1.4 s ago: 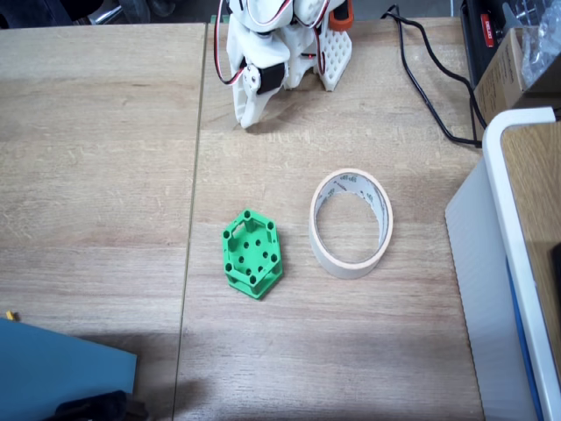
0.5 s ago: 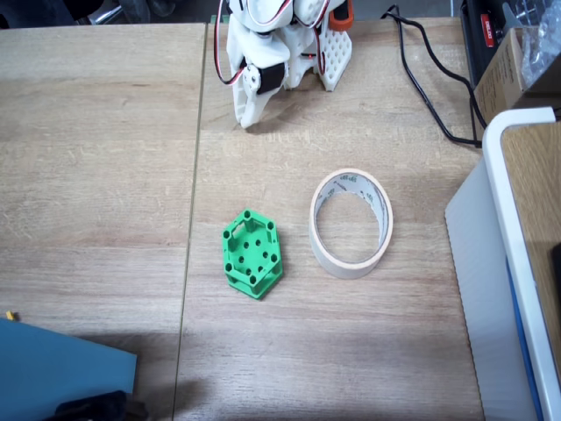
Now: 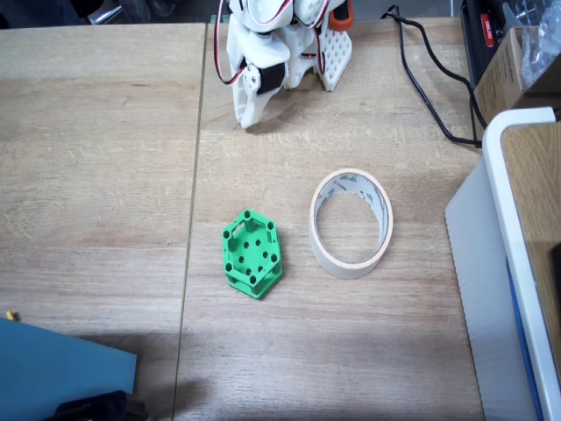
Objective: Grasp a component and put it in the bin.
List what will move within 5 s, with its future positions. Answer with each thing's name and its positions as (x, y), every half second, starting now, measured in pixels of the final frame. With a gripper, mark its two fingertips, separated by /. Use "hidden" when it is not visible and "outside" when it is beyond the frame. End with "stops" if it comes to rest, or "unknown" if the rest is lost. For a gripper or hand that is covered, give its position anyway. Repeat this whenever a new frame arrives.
gripper: (243, 122)/(243, 122) (241, 121)/(241, 121) (217, 98)/(217, 98) (190, 99)/(190, 99) (191, 142)/(191, 142) (223, 175)/(224, 175) (240, 186)/(250, 196) (231, 204)/(248, 215) (215, 200)/(232, 208) (214, 206)/(231, 215) (224, 222)/(242, 229)

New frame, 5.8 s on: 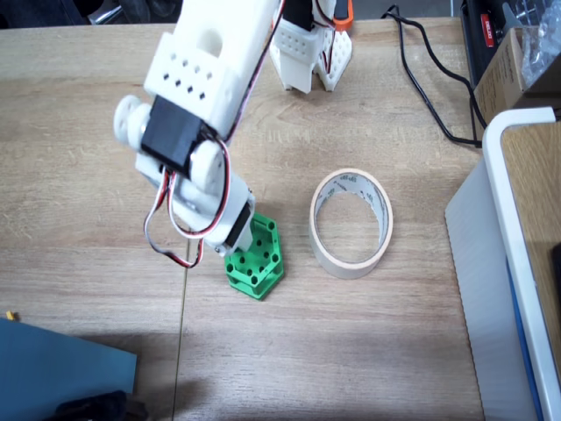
green hexagonal component: (253, 254) (252, 248) (211, 239) (272, 244) (333, 248) (343, 229) (340, 203) (351, 204) (352, 214) stops
gripper: (231, 222)/(246, 228) (232, 222)/(232, 222) (222, 224)/(222, 224) (270, 228)/(270, 228) (337, 221)/(338, 221) (349, 202)/(349, 202) (342, 185)/(342, 185) (358, 181)/(358, 181) (358, 182)/(371, 181) (363, 175)/(380, 173) (295, 153)/(303, 154)

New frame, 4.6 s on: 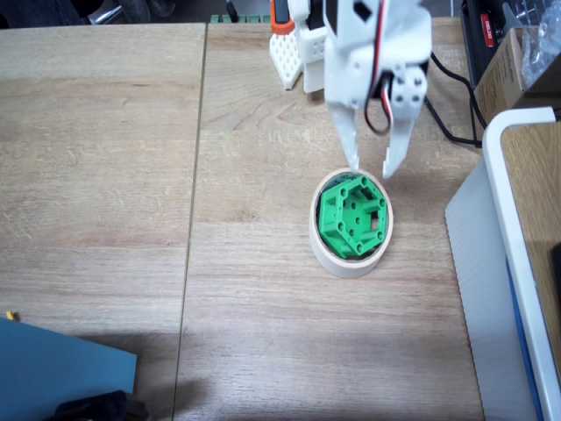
gripper: (359, 170)/(377, 169) (275, 146)/(278, 147) (177, 80)/(177, 80) (198, 83)/(198, 83) (175, 108)/(175, 108) (200, 123)/(200, 124) (228, 114)/(228, 114) (232, 113)/(232, 113) (232, 113)/(232, 113) (232, 113)/(232, 113) (238, 114)/(238, 114)

